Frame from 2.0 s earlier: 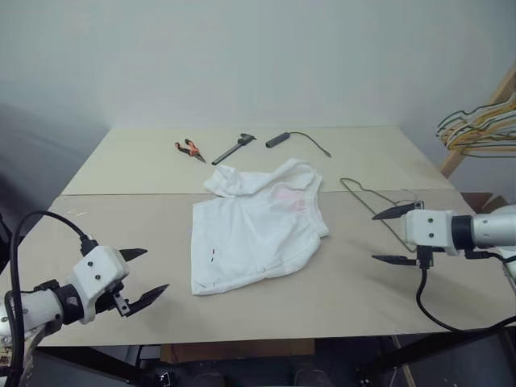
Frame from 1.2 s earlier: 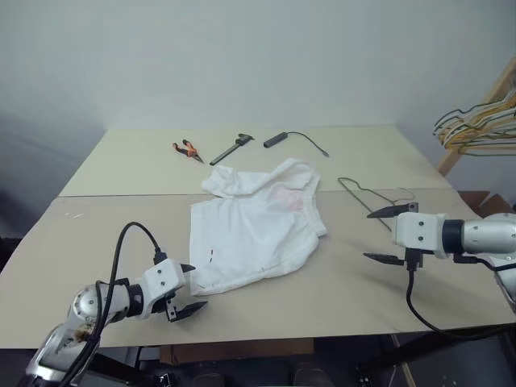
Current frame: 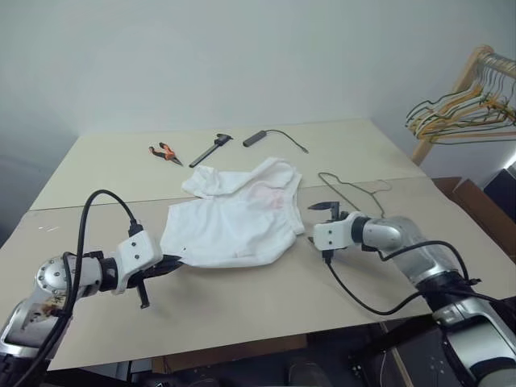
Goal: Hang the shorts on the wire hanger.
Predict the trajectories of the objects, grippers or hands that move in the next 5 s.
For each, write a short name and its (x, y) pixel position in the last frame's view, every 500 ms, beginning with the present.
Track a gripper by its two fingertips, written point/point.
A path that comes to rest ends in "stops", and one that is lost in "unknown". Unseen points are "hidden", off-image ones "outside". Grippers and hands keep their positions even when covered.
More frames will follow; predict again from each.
white shorts: (236, 218) (231, 219) (232, 221) (230, 249) (236, 239) (233, 244) (230, 248) (225, 261) (225, 268) (223, 269) (218, 263)
green wire hanger: (360, 198) (356, 198) (356, 198) (355, 198) (357, 198) (350, 196) (342, 194) (343, 194) (348, 194) (346, 190) (347, 176)
left gripper: (181, 258)/(183, 263) (181, 257)/(182, 262) (176, 267)/(178, 272) (158, 309)/(161, 314) (175, 259)/(177, 263) (168, 289)/(169, 294) (162, 318)/(162, 324) (156, 325)/(155, 347) (149, 285)/(148, 333) (210, 216)/(222, 255) (221, 209)/(232, 246)
right gripper: (307, 208)/(308, 238) (288, 219)/(289, 236) (297, 235)/(298, 241) (314, 255)/(316, 262) (314, 223)/(315, 228) (312, 243)/(314, 249) (310, 263)/(312, 269) (323, 252)/(326, 270) (343, 223)/(347, 261) (379, 179)/(358, 198) (367, 193)/(349, 209)

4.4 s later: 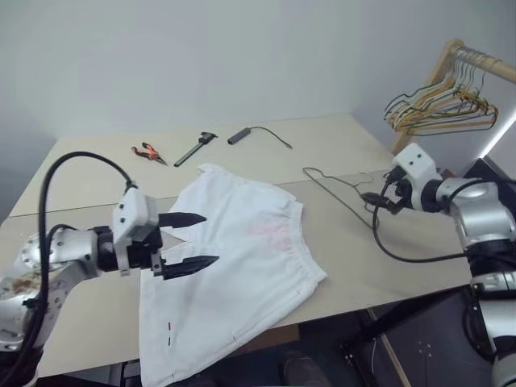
white shorts: (224, 271) (218, 263) (221, 262) (225, 261) (227, 260) (226, 261) (222, 266) (220, 270) (216, 272) stops
green wire hanger: (346, 193) (346, 177) (350, 176) (354, 175) (358, 174) (356, 170) (317, 143) (252, 120) (241, 120) (243, 122) (198, 101)
left gripper: (207, 219)/(219, 257) (223, 208)/(233, 244) (217, 214)/(228, 251) (211, 220)/(223, 257) (206, 225)/(218, 262) (214, 205)/(231, 239) (223, 166)/(238, 191) (232, 120)/(238, 138) (234, 115)/(237, 126) (234, 117)/(236, 121) (179, 92)/(181, 96)
right gripper: (382, 176)/(360, 195) (368, 193)/(349, 210) (363, 196)/(349, 208) (359, 199)/(350, 207) (358, 202)/(355, 206) (362, 197)/(359, 200) (333, 186)/(330, 189) (283, 186)/(280, 189) (276, 185)/(269, 192) (282, 179)/(264, 198) (306, 185)/(302, 211)

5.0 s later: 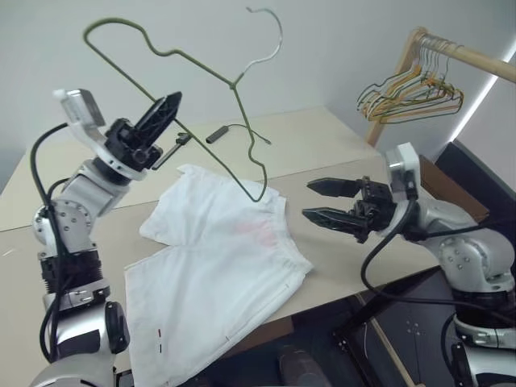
green wire hanger: (198, 101) (203, 105) (218, 111) (220, 114) (288, 107) (349, 255) (350, 252) (346, 251) (343, 255) (339, 254) (330, 241)
left gripper: (179, 92)/(181, 96) (184, 97)/(186, 100) (198, 105)/(201, 108) (201, 106)/(204, 109) (214, 210)/(221, 231) (211, 234)/(207, 273) (211, 244)/(205, 285) (212, 248)/(206, 290) (211, 250)/(206, 292) (211, 249)/(208, 290) (212, 246)/(209, 288)
right gripper: (306, 185)/(302, 211) (269, 204)/(268, 221) (261, 207)/(259, 215) (259, 211)/(257, 215) (298, 198)/(298, 202) (375, 327)/(373, 332) (371, 309)/(369, 313) (366, 302)/(364, 306) (365, 308)/(363, 312) (366, 310)/(364, 314) (357, 290)/(355, 294)

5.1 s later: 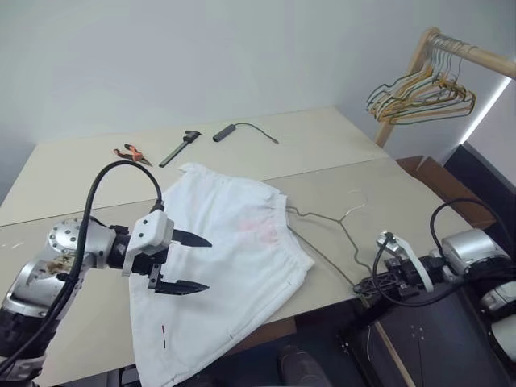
white shorts: (217, 268) (218, 268) (223, 265) (227, 263) (227, 256) (217, 257) (209, 264) (207, 266) (206, 265) (204, 264) (198, 260)
green wire hanger: (328, 238) (318, 227) (309, 223) (305, 214) (296, 187) (273, 185) (258, 187) (254, 187) (251, 183) (246, 171) (244, 158)
left gripper: (212, 246)/(210, 287) (211, 245)/(210, 286) (211, 248)/(210, 291) (213, 250)/(212, 293) (220, 227)/(223, 269) (210, 102)/(216, 146) (217, 150)/(214, 182) (219, 170)/(218, 185) (213, 173)/(215, 180) (206, 163)/(210, 170) (203, 152)/(206, 158)
right gripper: (355, 286)/(353, 290) (343, 273)/(341, 277) (332, 267)/(331, 271) (325, 256)/(323, 260) (318, 232)/(317, 235) (311, 226)/(310, 230) (302, 221)/(301, 225) (300, 219)/(299, 223) (307, 205)/(303, 215) (323, 175)/(311, 200) (297, 230)/(283, 239)

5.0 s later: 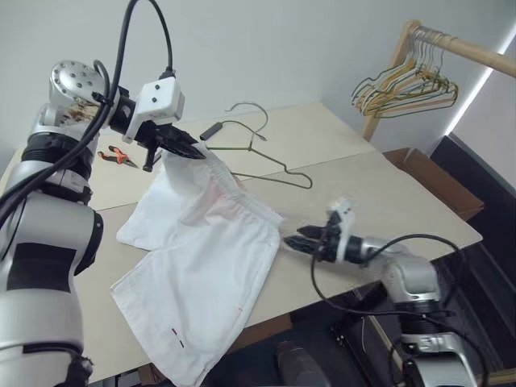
white shorts: (198, 260) (200, 260) (218, 256) (236, 252) (241, 247) (247, 237) (263, 222) (269, 213) (265, 214) (267, 217) (270, 222)
green wire hanger: (244, 158) (244, 156) (236, 162) (228, 168) (228, 171) (236, 165) (246, 158) (250, 158) (249, 158) (252, 163) (258, 165)
left gripper: (203, 152)/(206, 158) (202, 150)/(206, 156) (193, 158)/(197, 164) (185, 166)/(188, 173) (185, 165)/(188, 172) (193, 158)/(196, 164) (203, 156)/(206, 162) (208, 163)/(211, 168) (206, 166)/(210, 170) (208, 165)/(214, 173) (213, 160)/(220, 173)
right gripper: (297, 230)/(283, 239) (271, 231)/(271, 235) (293, 218)/(291, 222) (314, 204)/(312, 208) (316, 194)/(314, 198) (314, 178)/(312, 182) (301, 158)/(299, 164) (294, 146)/(291, 155) (300, 147)/(295, 166) (301, 155)/(295, 175) (304, 164)/(293, 178)

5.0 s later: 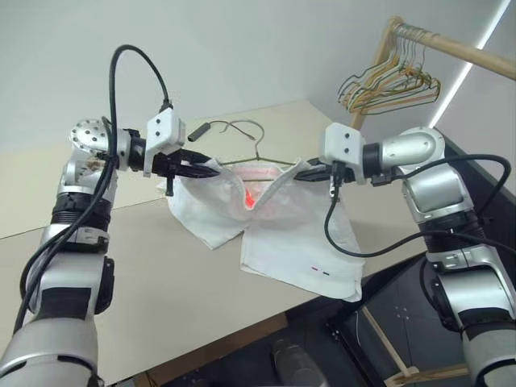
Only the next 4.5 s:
white shorts: (270, 222) (289, 221) (332, 218) (397, 199) (416, 179) (412, 187) (416, 191) (424, 197) (438, 205) (447, 202)
green wire hanger: (258, 165) (296, 163) (373, 160) (468, 139) (477, 106) (468, 126) (468, 132) (481, 138) (498, 145) (510, 145)
left gripper: (213, 160)/(220, 173) (205, 125)/(213, 156) (195, 96)/(209, 125) (217, 91)/(228, 117) (217, 95)/(229, 122) (216, 101)/(228, 128) (214, 103)/(226, 132) (212, 105)/(224, 134) (184, 129)/(200, 156) (148, 163)/(169, 186)
right gripper: (304, 164)/(293, 178) (331, 169)/(323, 180) (385, 179)/(382, 185) (453, 163)/(450, 169) (458, 129)/(456, 135) (449, 144)/(447, 150) (451, 142)/(443, 151) (471, 106)/(440, 116) (425, 89)/(388, 102) (348, 110)/(316, 133)

